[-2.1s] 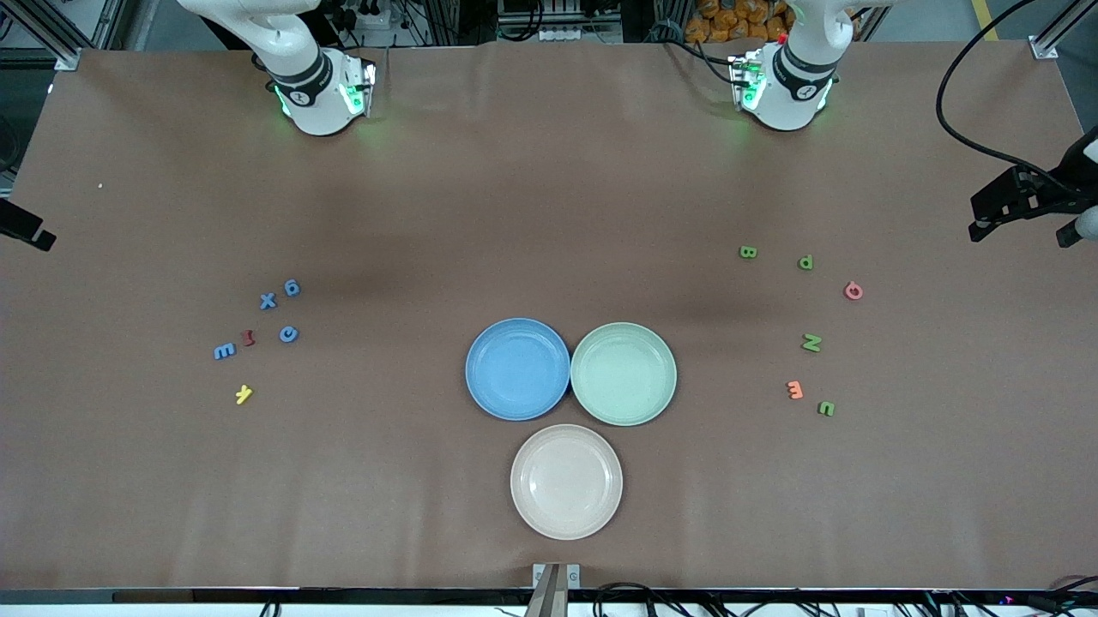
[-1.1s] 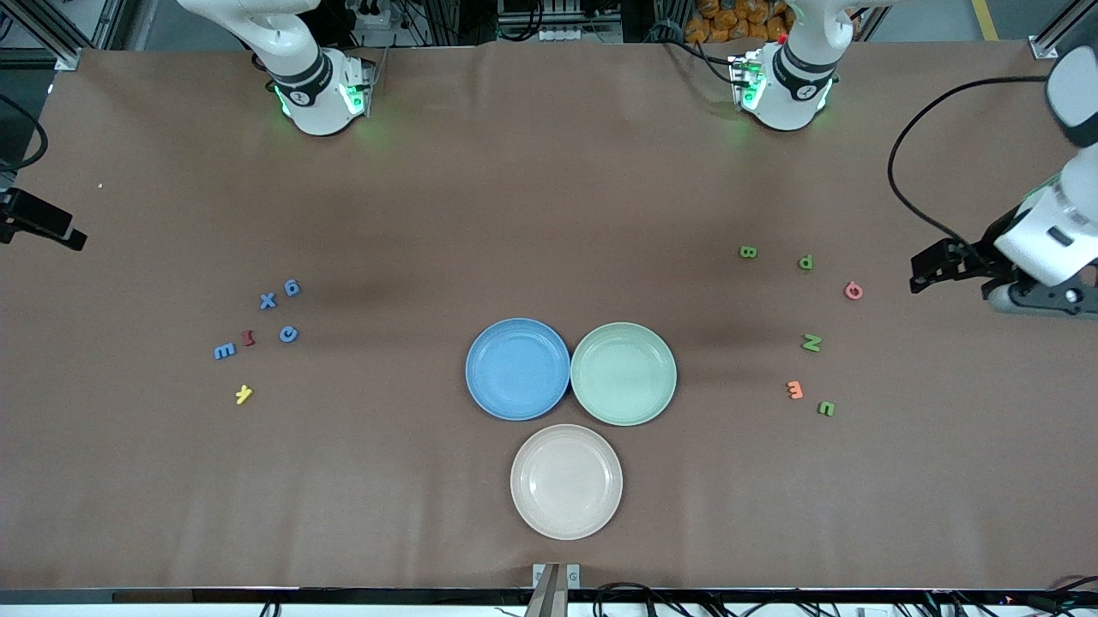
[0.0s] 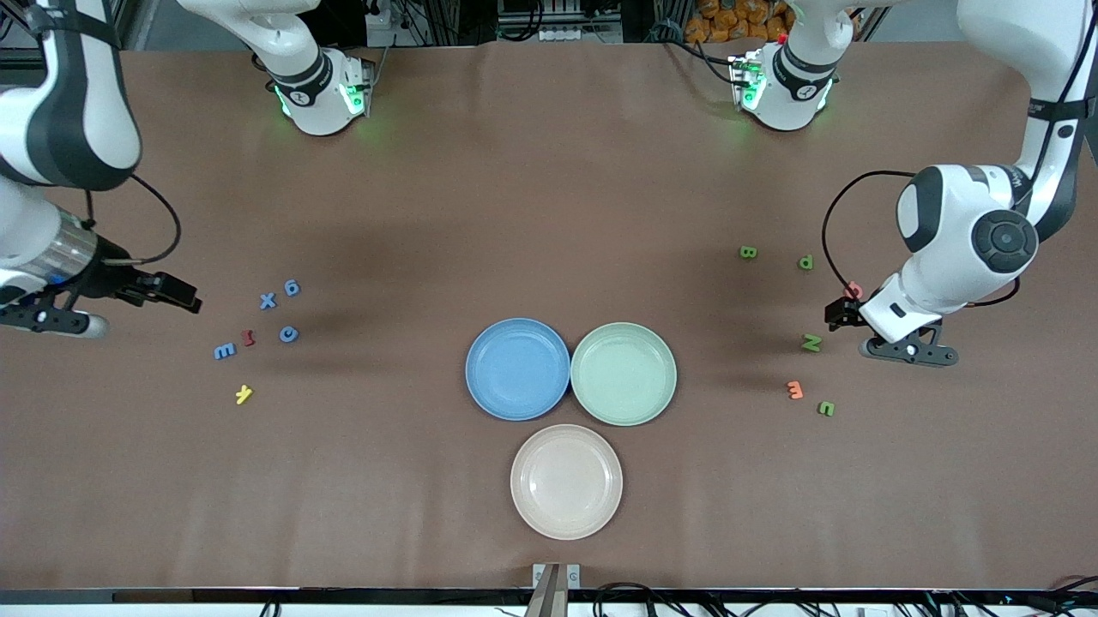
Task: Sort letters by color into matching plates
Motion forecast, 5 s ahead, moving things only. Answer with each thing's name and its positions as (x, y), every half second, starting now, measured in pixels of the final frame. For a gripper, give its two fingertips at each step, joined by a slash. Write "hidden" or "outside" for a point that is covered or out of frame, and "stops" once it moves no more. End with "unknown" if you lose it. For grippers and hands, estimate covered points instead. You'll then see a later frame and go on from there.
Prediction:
green letter N: (812, 343) (812, 343) (812, 343) (812, 343) (812, 343) (812, 343) hidden hidden hidden hidden (640, 368)
robot's left gripper: (833, 328)/(884, 335) (814, 329)/(861, 336) (806, 335)/(848, 343) (802, 340)/(838, 346) (799, 342)/(830, 348) (805, 348)/(822, 351) (779, 366)/(796, 370) (712, 363)/(729, 367) (654, 358)/(671, 362) (632, 359)/(648, 362) (639, 369)/(679, 376)
robot's right gripper: (147, 302)/(198, 308) (217, 317)/(256, 333) (248, 328)/(276, 354) (263, 330)/(288, 358) (269, 325)/(293, 353) (275, 324)/(296, 349) (281, 325)/(298, 345) (285, 329)/(297, 343) (288, 331)/(297, 341) (310, 340)/(322, 348) (370, 346)/(386, 350)

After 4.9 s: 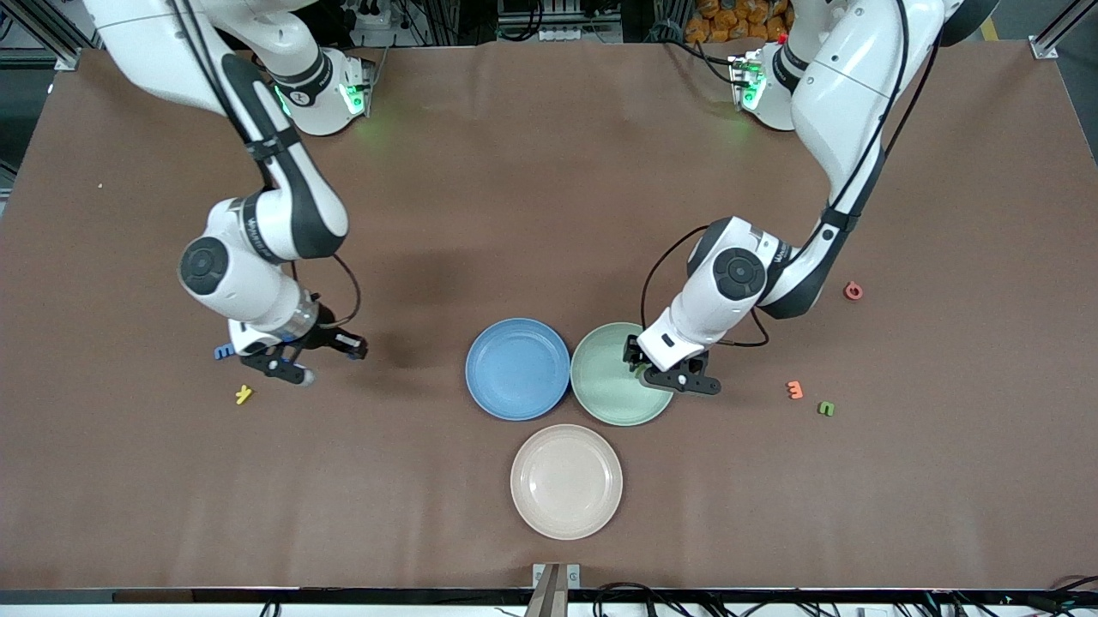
robot's left gripper: (632, 367)/(663, 373) (708, 382)/(755, 395) (796, 386)/(840, 408) (806, 386)/(846, 407) (825, 393)/(857, 408) (821, 401)/(850, 414) (816, 408)/(842, 419) (823, 412)/(836, 418) (796, 414)/(809, 419) (742, 416)/(755, 419) (681, 400)/(694, 401)
robot's right gripper: (347, 348)/(362, 353) (436, 333)/(452, 335) (484, 342)/(501, 343) (472, 350)/(511, 351) (394, 365)/(439, 369) (297, 357)/(342, 356) (233, 344)/(278, 348) (185, 334)/(220, 356) (188, 334)/(203, 371) (196, 337)/(205, 375) (206, 339)/(213, 376)

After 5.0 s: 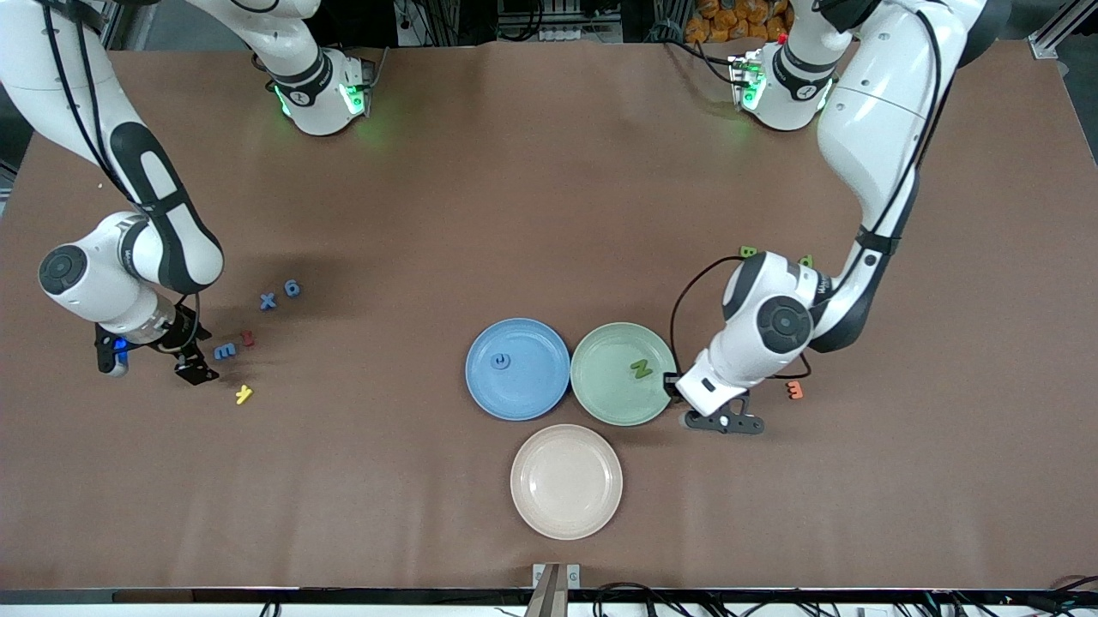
blue letter E: (225, 351) (225, 351) (225, 352) (228, 353) (229, 351) (225, 353) (234, 369) (314, 373) (429, 363) (506, 351) (518, 355)
robot's left gripper: (676, 398)/(689, 399) (645, 385)/(658, 385) (626, 378)/(657, 379) (677, 378)/(723, 380) (720, 338)/(768, 341) (727, 304)/(773, 306) (725, 275)/(768, 276) (722, 259)/(765, 260) (724, 250)/(763, 251) (733, 249)/(755, 250) (736, 250)/(752, 250)
robot's right gripper: (206, 339)/(213, 376) (216, 336)/(223, 371) (222, 344)/(227, 367) (224, 352)/(227, 363) (223, 351)/(229, 361) (218, 354)/(226, 362) (220, 370)/(228, 377) (308, 385)/(319, 389) (421, 376)/(433, 380) (491, 360)/(503, 364) (486, 358)/(522, 368)

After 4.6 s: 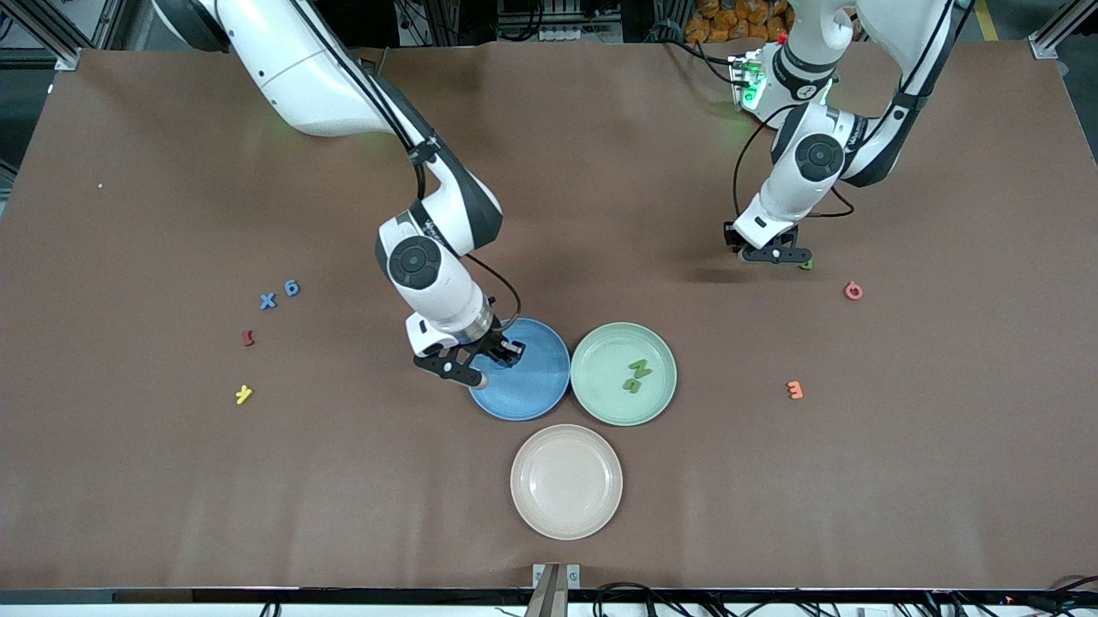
robot's left gripper: (734, 249)/(754, 249) (736, 251)/(752, 251) (737, 278)/(753, 279) (728, 313)/(746, 314) (670, 332)/(687, 333) (645, 345)/(662, 346) (662, 356)/(701, 357) (727, 337)/(774, 337) (745, 295)/(790, 294) (777, 289)/(819, 283) (785, 276)/(826, 269)
robot's right gripper: (497, 358)/(510, 363) (479, 359)/(519, 370) (387, 383)/(430, 391) (312, 359)/(357, 359) (256, 333)/(301, 331) (227, 321)/(266, 337) (227, 312)/(248, 346) (241, 305)/(248, 343) (251, 297)/(255, 335) (259, 290)/(263, 328) (264, 288)/(268, 323)

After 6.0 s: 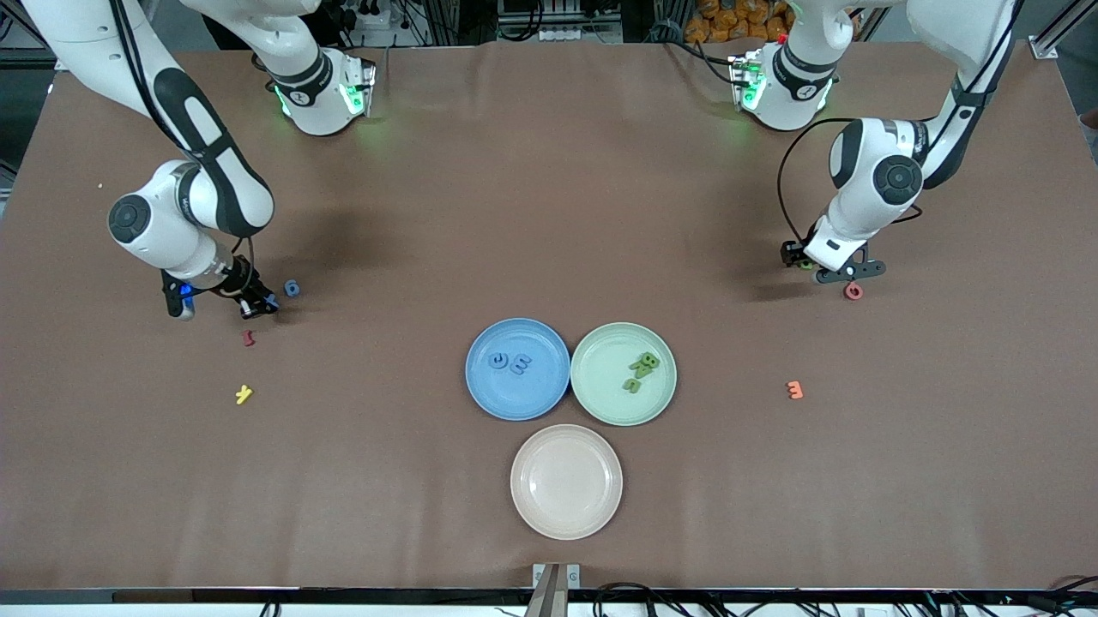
green letter p: (805, 262) (805, 262) (805, 262) (805, 264) (806, 268) (806, 278) (805, 298) hidden hidden hidden hidden
blue letter X: (268, 300) hidden hidden hidden hidden hidden hidden (501, 381) stops
robot's left gripper: (789, 264)/(814, 260) (797, 263)/(821, 260) (798, 263)/(820, 260) (799, 263)/(817, 260) (799, 264)/(813, 262) (799, 277)/(811, 276) (789, 306)/(803, 306) (727, 323)/(741, 324) (667, 337)/(681, 338) (635, 339)/(648, 340) (625, 346)/(638, 347)
robot's right gripper: (268, 296)/(272, 309) (253, 312)/(261, 322) (272, 337)/(287, 343) (349, 359)/(367, 359) (431, 370)/(449, 366) (485, 369)/(501, 363) (463, 376)/(506, 362) (388, 393)/(432, 375) (323, 367)/(365, 344) (287, 328)/(326, 303) (261, 315)/(298, 289)

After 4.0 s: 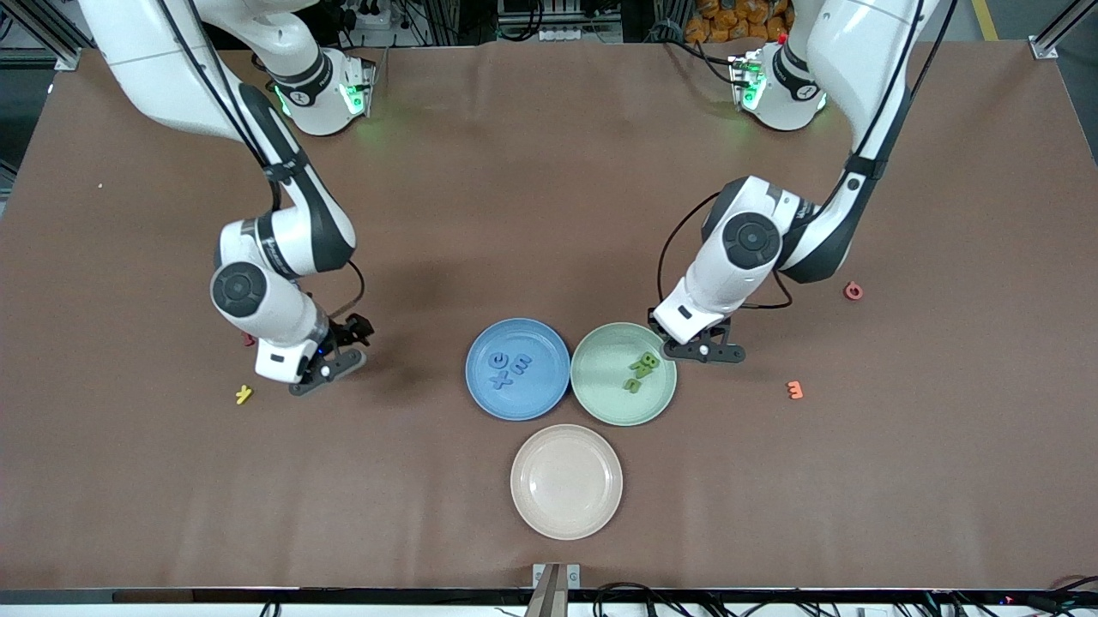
robot's left gripper: (666, 337)/(680, 338) (634, 339)/(648, 340) (625, 346)/(639, 347) (614, 348)/(656, 349) (668, 375)/(719, 375) (760, 365)/(815, 363) (838, 337)/(896, 328) (908, 292)/(972, 282) (948, 274)/(1016, 264) (963, 271)/(1033, 263) (930, 270)/(1000, 265)
robot's right gripper: (322, 366)/(364, 342) (286, 328)/(325, 302) (260, 315)/(298, 289) (259, 305)/(295, 280) (263, 300)/(299, 275) (267, 301)/(303, 276) (274, 300)/(299, 283) (278, 299)/(294, 288) (281, 298)/(291, 291) (283, 310)/(294, 304) (308, 328)/(321, 325)

